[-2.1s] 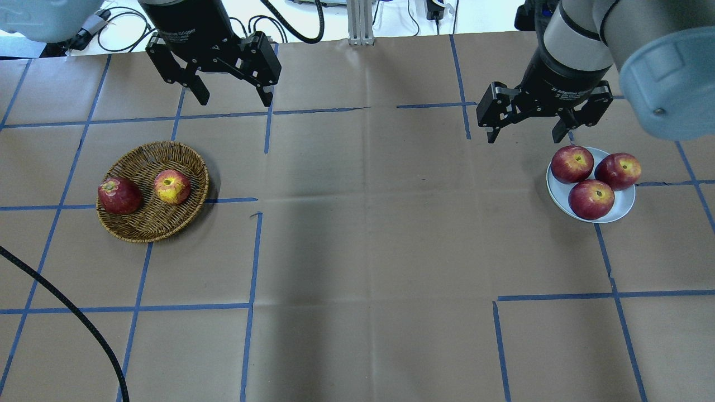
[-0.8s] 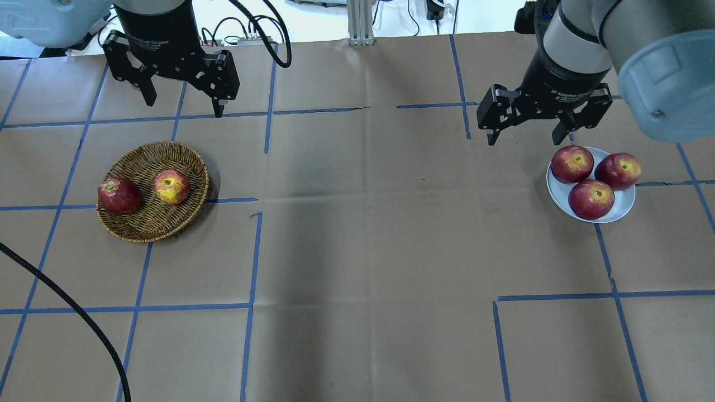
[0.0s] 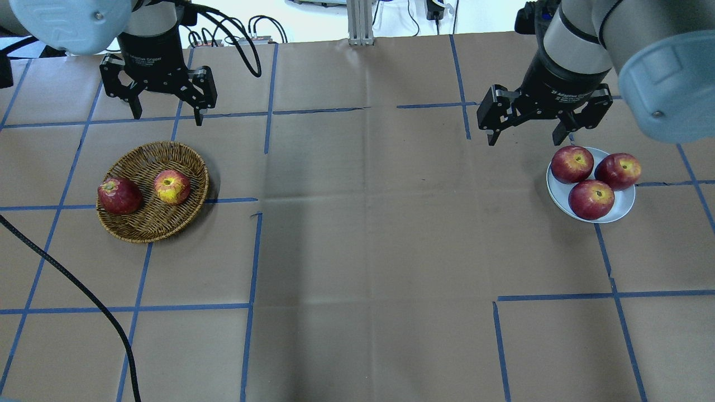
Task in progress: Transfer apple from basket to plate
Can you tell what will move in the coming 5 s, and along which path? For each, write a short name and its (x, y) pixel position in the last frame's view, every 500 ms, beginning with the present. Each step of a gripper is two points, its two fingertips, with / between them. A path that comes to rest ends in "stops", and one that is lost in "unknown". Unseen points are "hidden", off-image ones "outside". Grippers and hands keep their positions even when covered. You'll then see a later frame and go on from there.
red-yellow apple: (172, 186) (172, 186) (172, 186) (172, 186) (171, 186) (175, 171) (181, 146) (268, 150) (349, 161) (367, 170) (370, 170)
robot's left gripper: (141, 124)/(194, 128) (143, 142)/(184, 147) (146, 154)/(181, 161) (148, 168)/(184, 174) (155, 185)/(190, 191) (163, 189)/(185, 193) (171, 153)/(195, 154) (256, 154)/(279, 152) (338, 167)/(360, 165) (355, 175)/(376, 174) (357, 177)/(379, 175)

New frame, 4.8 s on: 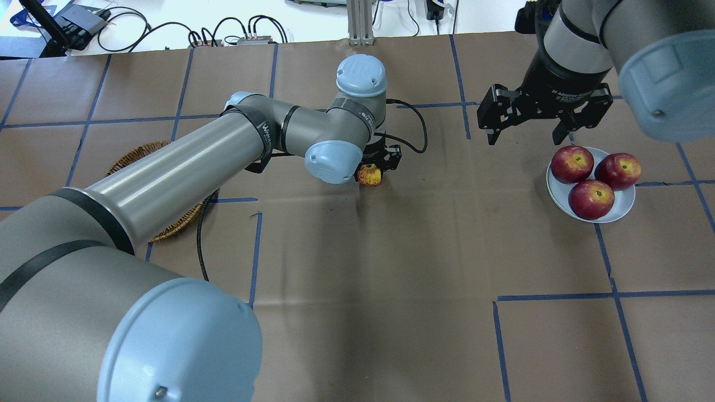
robot's left gripper: (357, 177)/(378, 175) (351, 177)/(385, 174) (342, 168)/(382, 164) (278, 145)/(327, 146) (207, 150)/(266, 159) (183, 146)/(244, 153) (181, 161)/(240, 168) (177, 177)/(233, 183) (180, 171)/(235, 178) stops
robot's right gripper: (493, 139)/(553, 139) (493, 139)/(553, 139) (493, 139)/(553, 139) (493, 139)/(552, 139) (488, 130)/(547, 131) (453, 124)/(508, 127) (398, 129)/(448, 133) (362, 134)/(406, 136) (356, 149)/(396, 150) (355, 161)/(393, 161) (357, 168)/(389, 166)

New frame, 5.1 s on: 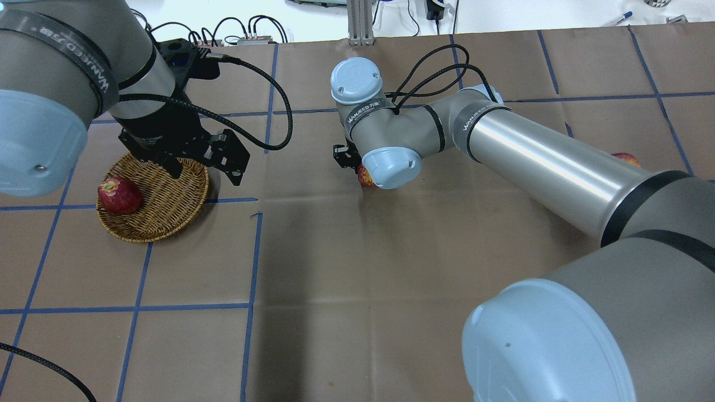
red-yellow apple: (370, 169) (383, 144) (469, 106) (567, 99) (597, 131) (616, 155) (613, 160) (610, 163) stops
robot's right gripper: (359, 168)/(388, 166) (368, 142)/(391, 141) (454, 100)/(482, 98) (568, 96)/(598, 91) (610, 133)/(637, 130) (602, 154)/(627, 151) (599, 159)/(624, 156) (596, 153)/(638, 149) (607, 131)/(654, 126) (577, 116)/(632, 112) (509, 137)/(568, 133)

